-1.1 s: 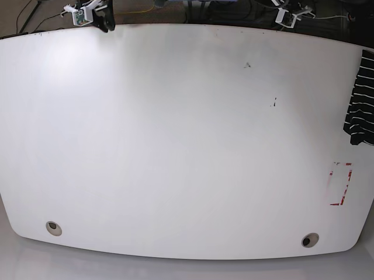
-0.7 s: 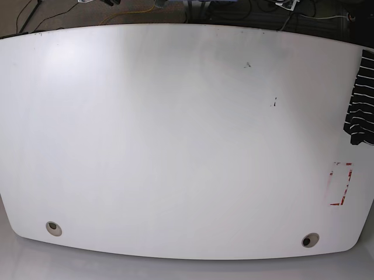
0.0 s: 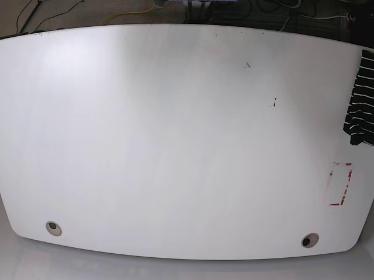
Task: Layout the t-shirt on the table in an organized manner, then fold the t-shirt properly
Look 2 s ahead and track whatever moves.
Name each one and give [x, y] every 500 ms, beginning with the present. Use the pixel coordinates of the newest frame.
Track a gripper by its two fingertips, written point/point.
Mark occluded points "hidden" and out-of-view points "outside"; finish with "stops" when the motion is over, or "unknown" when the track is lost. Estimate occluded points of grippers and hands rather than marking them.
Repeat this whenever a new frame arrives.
robot's left gripper: outside outside outside [266, 3]/[256, 2] [267, 4]/[257, 4]

